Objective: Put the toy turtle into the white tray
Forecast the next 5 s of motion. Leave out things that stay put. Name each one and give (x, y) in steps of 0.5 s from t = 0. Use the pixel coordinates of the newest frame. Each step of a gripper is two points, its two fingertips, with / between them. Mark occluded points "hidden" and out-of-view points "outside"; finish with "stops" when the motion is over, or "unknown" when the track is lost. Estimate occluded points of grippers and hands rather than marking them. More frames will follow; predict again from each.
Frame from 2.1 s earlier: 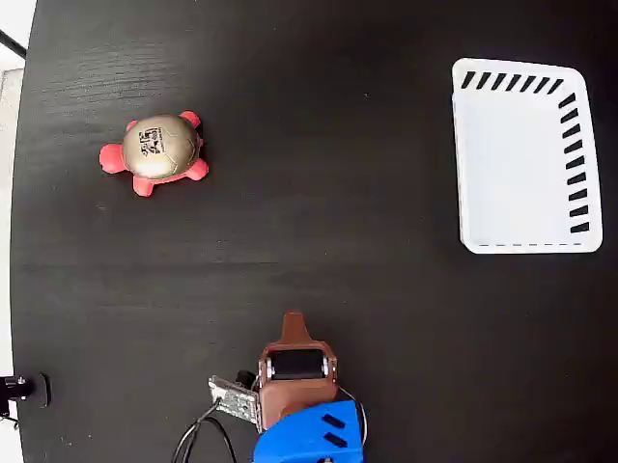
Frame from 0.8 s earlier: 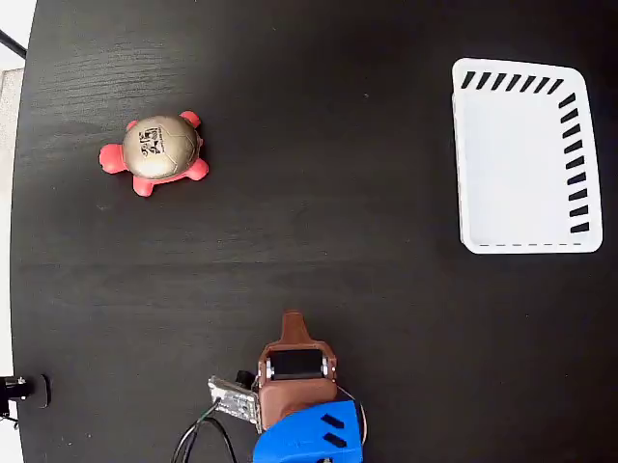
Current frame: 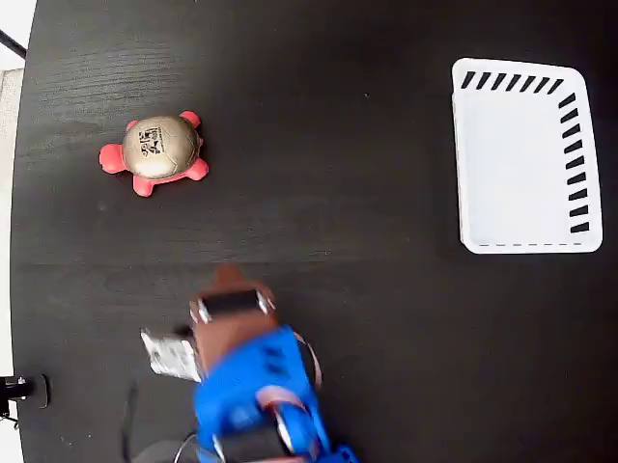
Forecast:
brown robot gripper: (227, 264)/(229, 270) (191, 206)/(193, 212) (152, 175)/(156, 188) (142, 148)/(151, 184) (136, 120)/(151, 184) (130, 103)/(153, 186) (124, 98)/(157, 190) (124, 97)/(160, 192) (133, 100)/(162, 189) (145, 100)/(165, 185) (152, 101)/(168, 183)

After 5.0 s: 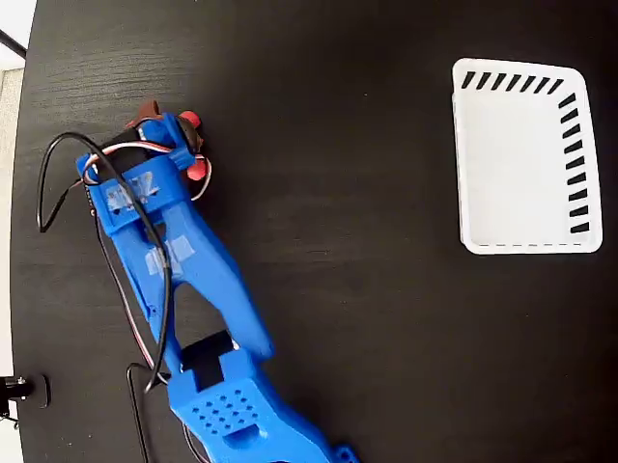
red toy turtle with gold shell: (157, 152) (158, 156) (157, 159) (156, 162) (156, 165) (166, 156) (273, 144) (471, 154) (548, 164) (531, 147) (521, 144)
brown robot gripper: (152, 101)/(168, 183) (154, 111)/(169, 184) (156, 123)/(168, 184) (156, 128)/(167, 187) (155, 130)/(166, 190) (164, 120)/(176, 183) (282, 107)/(277, 175) (496, 125)/(462, 182) (577, 146)/(530, 185) (560, 130)/(513, 169) (550, 128)/(503, 167)

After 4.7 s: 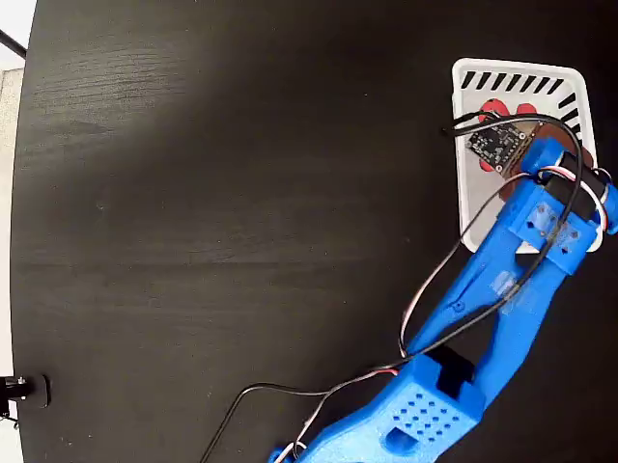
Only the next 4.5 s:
brown robot gripper: (549, 129)/(503, 168) (553, 125)/(504, 166) (564, 116)/(506, 168) (568, 110)/(505, 168) (563, 115)/(502, 162) (413, 64)/(399, 122) (304, 131)/(304, 161) (289, 249)/(289, 258) (294, 310)/(294, 315) (293, 308)/(293, 314)

